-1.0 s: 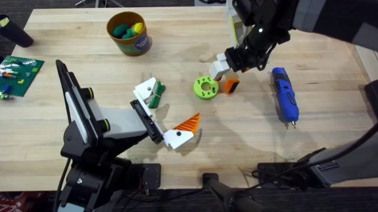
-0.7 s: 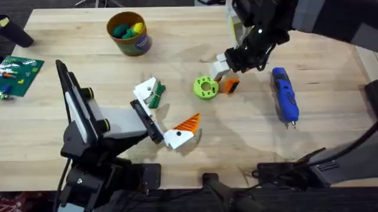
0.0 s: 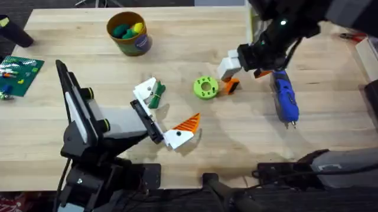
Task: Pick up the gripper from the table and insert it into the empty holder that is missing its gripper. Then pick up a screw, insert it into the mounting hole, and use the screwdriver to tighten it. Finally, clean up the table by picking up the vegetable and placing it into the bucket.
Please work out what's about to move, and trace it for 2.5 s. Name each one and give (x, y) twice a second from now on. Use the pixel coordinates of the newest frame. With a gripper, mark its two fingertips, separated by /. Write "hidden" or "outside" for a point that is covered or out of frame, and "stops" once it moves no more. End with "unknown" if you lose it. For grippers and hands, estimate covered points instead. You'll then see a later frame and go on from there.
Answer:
right gripper: (224, 82)/(256, 78) (218, 85)/(248, 82) (220, 87)/(247, 84) (226, 87)/(242, 85) (230, 87)/(238, 86) (232, 89)/(240, 88)

